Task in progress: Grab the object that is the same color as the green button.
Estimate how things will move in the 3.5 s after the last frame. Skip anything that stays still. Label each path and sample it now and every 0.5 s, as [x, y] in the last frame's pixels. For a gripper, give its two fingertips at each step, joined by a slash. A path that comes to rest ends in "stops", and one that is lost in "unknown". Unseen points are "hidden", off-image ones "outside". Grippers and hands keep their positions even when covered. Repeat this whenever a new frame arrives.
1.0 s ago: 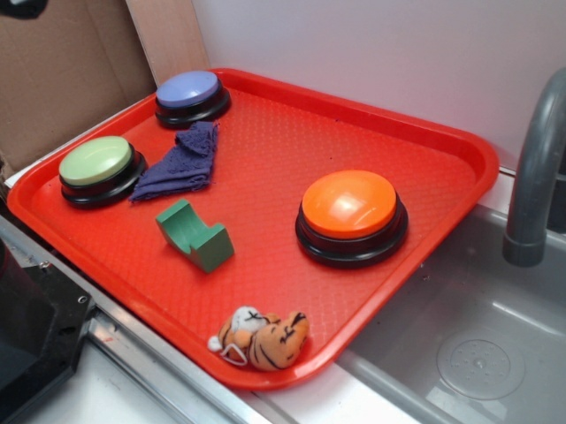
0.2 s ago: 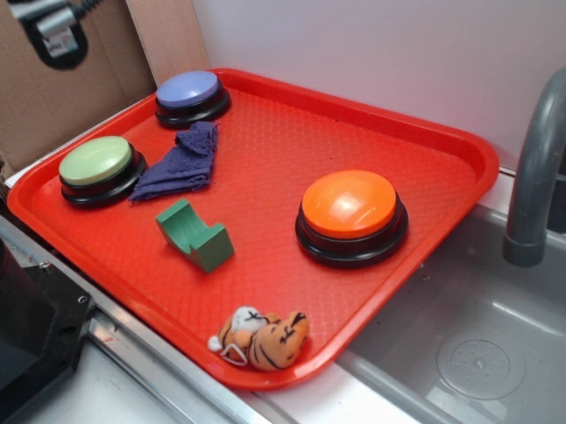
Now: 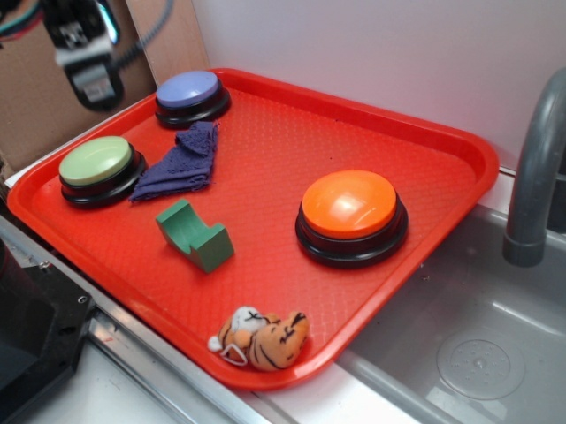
green arch block: [195, 236] [195, 236] [195, 236] [195, 236] [195, 235] [187, 221] [151, 153] [135, 91]
robot's right gripper: [122, 55]/[126, 99] [217, 121]/[181, 179] [256, 215]/[193, 255] [259, 251]/[197, 291] [246, 249]/[196, 281] [241, 245]/[199, 275] [207, 150]/[194, 183] [177, 69]/[199, 87]

